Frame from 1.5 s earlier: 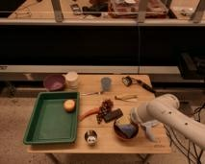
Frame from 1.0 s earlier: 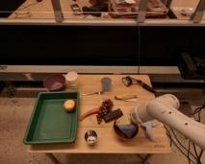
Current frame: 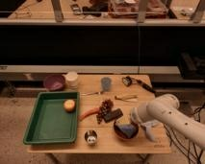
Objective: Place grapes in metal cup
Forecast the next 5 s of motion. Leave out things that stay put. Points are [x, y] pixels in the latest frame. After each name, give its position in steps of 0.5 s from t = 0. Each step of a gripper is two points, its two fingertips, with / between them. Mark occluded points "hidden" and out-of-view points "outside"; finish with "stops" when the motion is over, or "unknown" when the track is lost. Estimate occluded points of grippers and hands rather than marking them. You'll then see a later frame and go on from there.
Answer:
robot's right gripper: [132, 116]/[117, 122] [128, 110]/[113, 117] [118, 92]/[104, 98] [116, 85]/[100, 91] [119, 90]/[103, 95] [119, 96]/[103, 99] [116, 101]/[100, 103] [114, 104]/[99, 105] [107, 106]/[101, 106] [104, 105]/[103, 105] [106, 102]/[105, 102]

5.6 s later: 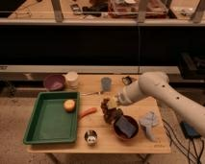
bunch of dark red grapes: [108, 111] [105, 115] [100, 120] [95, 124] [92, 126] [90, 129] [87, 132] [87, 132] [88, 131] [88, 130] [89, 130]
robot's right gripper: [110, 105]/[109, 106] [107, 110]/[106, 110] [103, 114]/[102, 114] [96, 116]/[95, 116] [92, 117]/[91, 118] [88, 120]/[87, 121] [86, 122]/[85, 122] [86, 121]/[86, 121] [87, 119]/[86, 120] [87, 119]/[87, 120] [88, 119]/[88, 120]

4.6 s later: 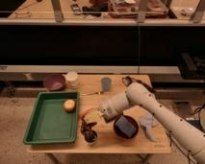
bunch of dark red grapes: [89, 130] [89, 130] [90, 130] [91, 129] [91, 130] [91, 131] [91, 132] [91, 133] stops
robot's right gripper: [87, 119]/[87, 120] [88, 119]/[88, 120] [89, 118]/[89, 119] [92, 116]/[91, 117] [92, 119]/[92, 120] [92, 122]/[91, 123] [92, 124]/[92, 126] [93, 126]/[92, 128] [92, 126]/[90, 132] [93, 119]/[88, 140] [93, 118]/[88, 141]

